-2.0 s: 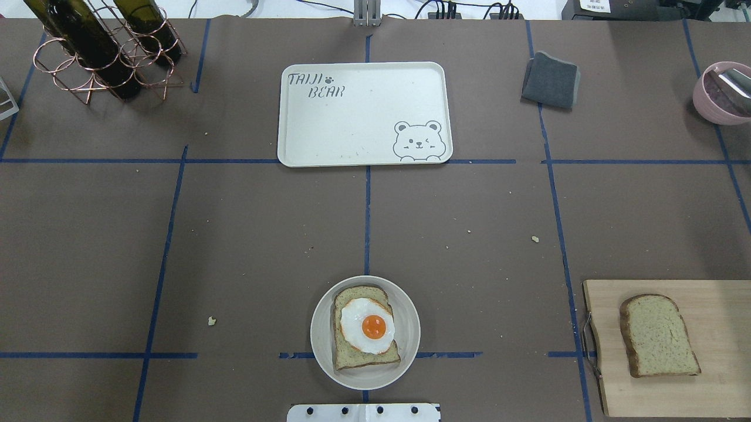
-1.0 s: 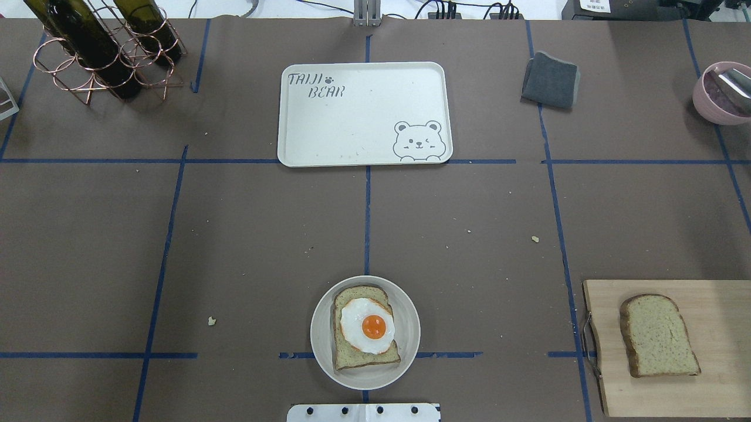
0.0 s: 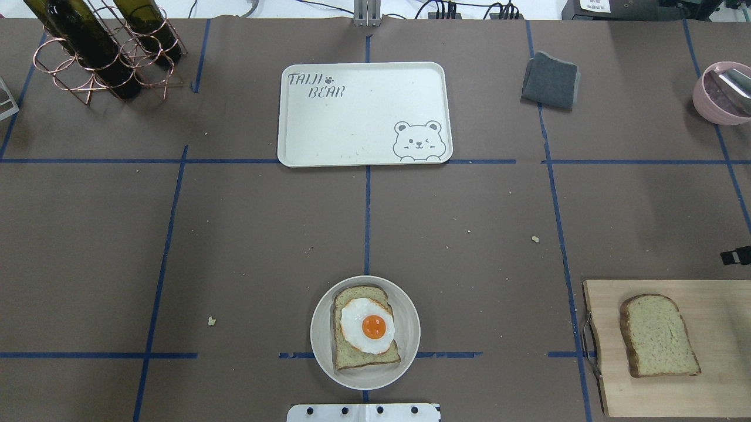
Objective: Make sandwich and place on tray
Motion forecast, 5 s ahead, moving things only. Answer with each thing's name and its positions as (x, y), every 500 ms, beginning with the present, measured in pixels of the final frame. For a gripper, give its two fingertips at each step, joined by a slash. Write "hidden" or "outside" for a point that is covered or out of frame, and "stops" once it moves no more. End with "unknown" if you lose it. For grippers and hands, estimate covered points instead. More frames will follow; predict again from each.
plain bread slice: (659, 336) (659, 336) (659, 336) (659, 336) (659, 336) (656, 337) (648, 337) (608, 326) (512, 304) (426, 306) (373, 321)
robot's right gripper: (724, 259)/outside (675, 296)/(713, 293) (674, 317)/(706, 313) (668, 325)/(696, 320) (666, 327)/(687, 322) (667, 327)/(678, 324) (669, 324)/(671, 324) (634, 314)/(635, 314) (533, 286)/(534, 286) (423, 307)/(425, 307) (391, 316)/(393, 316)

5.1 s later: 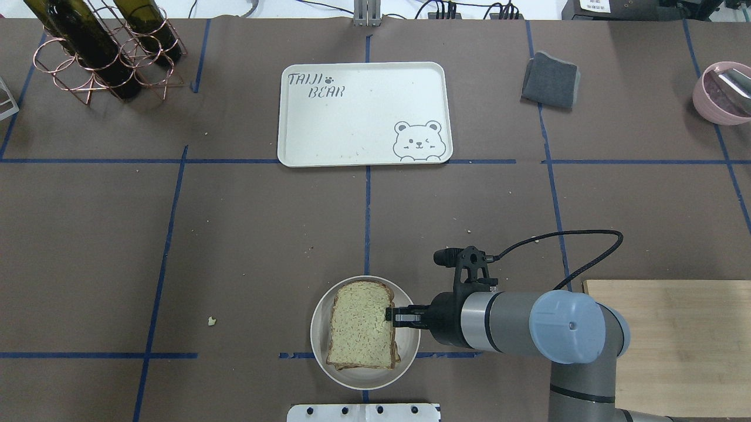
robot's left gripper: outside outside outside outside outside outside (86, 190)/(117, 205) (210, 279)/(251, 281) (281, 318)/(312, 314) (301, 324)/(325, 321) (315, 327)/(319, 327)
robot's right gripper: (388, 314)/(390, 314) (380, 310)/(391, 310) (389, 287)/(427, 288) (456, 235)/(501, 234) (581, 192)/(625, 180) outside outside outside outside stops

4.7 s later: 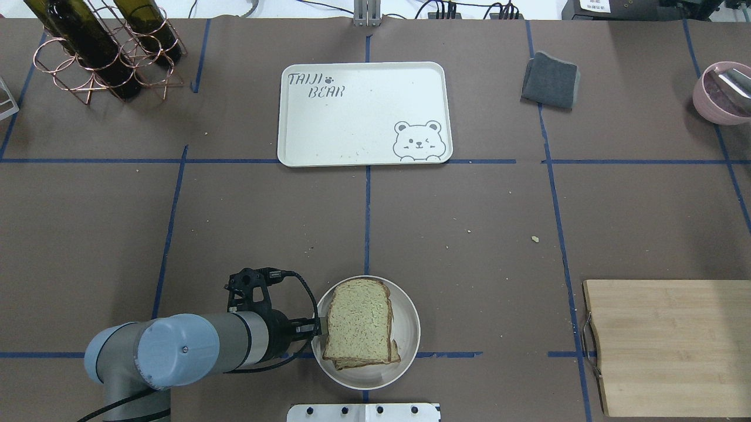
plain bread slice: (358, 322) (361, 309) (365, 295) (375, 189) (371, 103) (367, 86) (361, 89) stops
round white plate: (365, 333) (370, 323) (374, 311) (385, 206) (376, 119) (370, 102) stops
bread slice with fried egg: (365, 328) (369, 319) (373, 308) (383, 202) (376, 116) (370, 99) stops
robot's left gripper: (304, 326)/(326, 324) (317, 327)/(318, 327) (323, 311)/(325, 310) (335, 206)/(336, 206) (329, 110)/(330, 110) (328, 98)/(329, 97) (321, 100)/(332, 98) (276, 107)/(309, 106) (161, 138)/(205, 149) outside outside

